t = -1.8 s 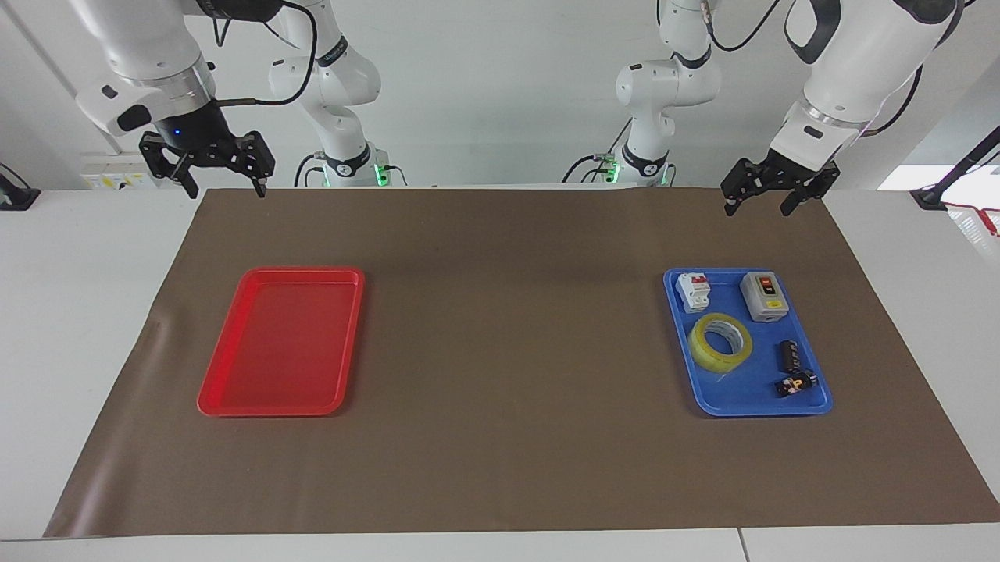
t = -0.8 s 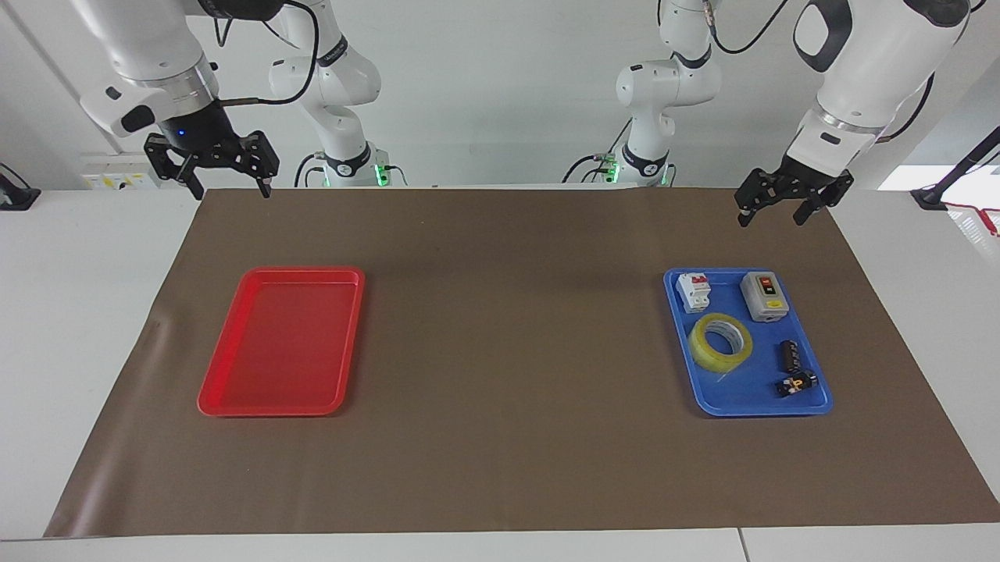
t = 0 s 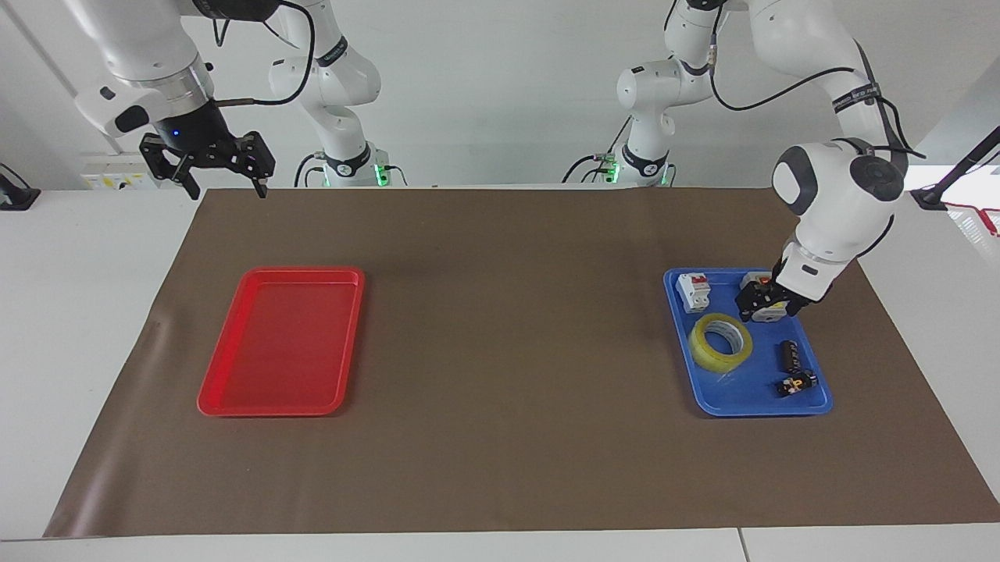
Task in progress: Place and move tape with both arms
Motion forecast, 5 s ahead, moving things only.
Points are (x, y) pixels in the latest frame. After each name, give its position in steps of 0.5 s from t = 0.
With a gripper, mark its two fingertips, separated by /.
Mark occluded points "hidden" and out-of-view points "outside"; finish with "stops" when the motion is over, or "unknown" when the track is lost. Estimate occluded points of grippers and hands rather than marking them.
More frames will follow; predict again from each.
yellow tape roll: (720, 342) (720, 342) (722, 342) (695, 333) (592, 325) (501, 329) (486, 334) stops
robot's left gripper: (747, 319)/(790, 313) (737, 336)/(776, 330) (738, 344)/(755, 340) (736, 329)/(745, 327) (590, 317)/(599, 313) (503, 323)/(511, 319) (501, 329)/(509, 325) (495, 331)/(525, 318) (598, 306)/(639, 286) (737, 236)/(786, 227) (743, 195)/(795, 193)
robot's right gripper: (198, 194)/(260, 193) (198, 195)/(260, 193) (200, 190)/(261, 189) (199, 191)/(261, 190) (200, 193)/(262, 192) (200, 193)/(262, 192) (201, 194)/(263, 192) (202, 194)/(263, 193) (216, 199)/(277, 196) (361, 280)/(416, 275) (444, 330)/(490, 323)

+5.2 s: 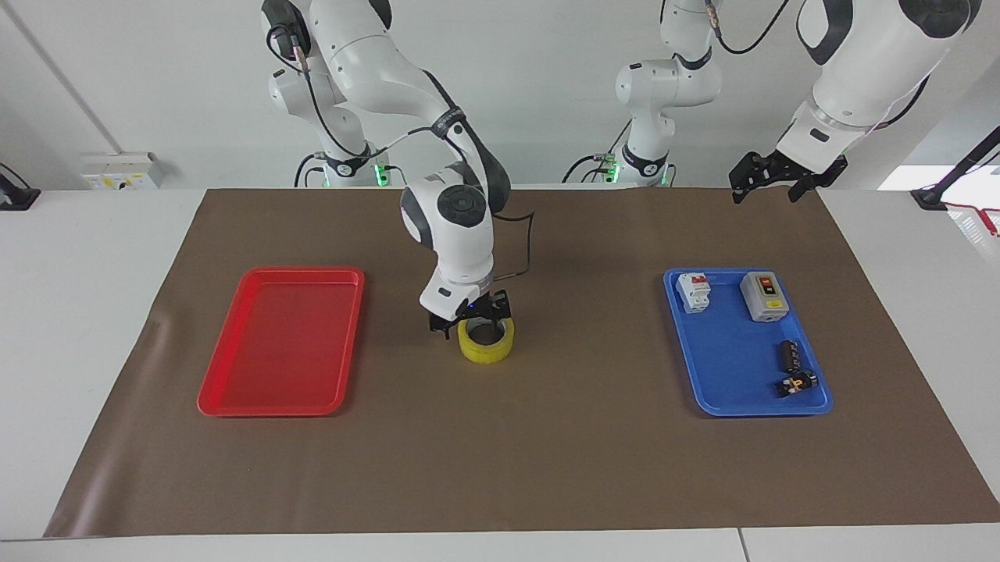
yellow tape roll: (486, 334) (486, 334) (484, 334) (442, 326) (277, 314) (285, 317) (290, 317) stops
robot's right gripper: (449, 337)/(493, 330) (445, 344)/(482, 336) (458, 345)/(468, 343) (412, 338)/(423, 336) (247, 326)/(259, 324) (257, 330)/(268, 328) (263, 328)/(274, 326) (261, 333)/(272, 331) (248, 334)/(275, 330) (173, 271)/(232, 267) (171, 177)/(232, 183)

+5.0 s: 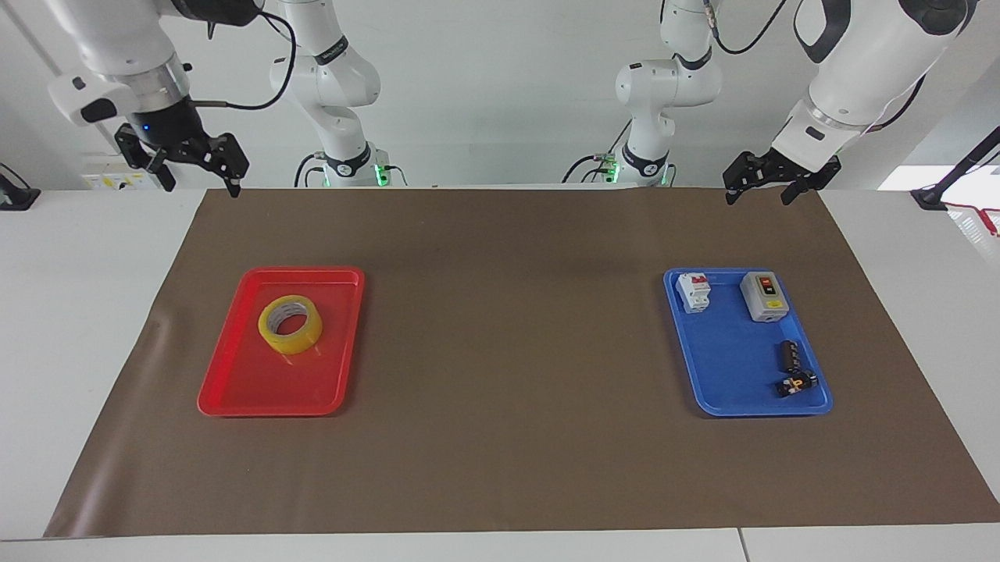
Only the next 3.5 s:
robot's right gripper: (172, 183)/(233, 189) (194, 177)/(255, 180) (206, 185)/(267, 190) (204, 179)/(264, 181) (201, 169)/(262, 171) (206, 172)/(267, 173) (204, 179)/(265, 180) (203, 181)/(264, 182)

